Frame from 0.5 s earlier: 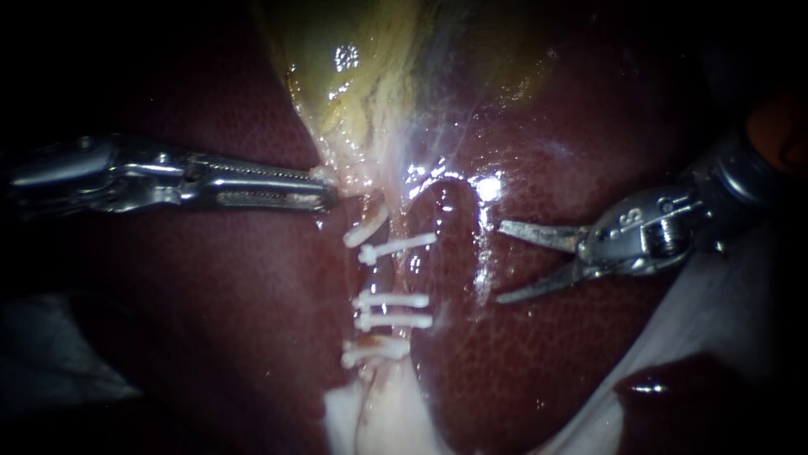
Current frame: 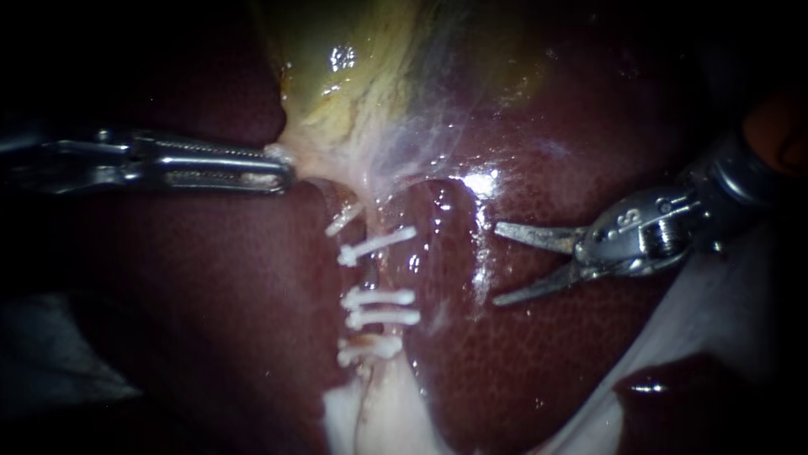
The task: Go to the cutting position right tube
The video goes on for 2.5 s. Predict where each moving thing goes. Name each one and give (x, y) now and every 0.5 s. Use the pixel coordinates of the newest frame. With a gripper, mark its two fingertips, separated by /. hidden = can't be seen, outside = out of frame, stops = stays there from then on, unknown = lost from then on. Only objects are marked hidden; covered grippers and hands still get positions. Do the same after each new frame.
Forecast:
right gripper: (495, 227)/(492, 301) (438, 241)/(434, 306) (406, 252)/(399, 307) (375, 262)/(371, 312) (330, 269)/(345, 316) (302, 258)/(316, 301)

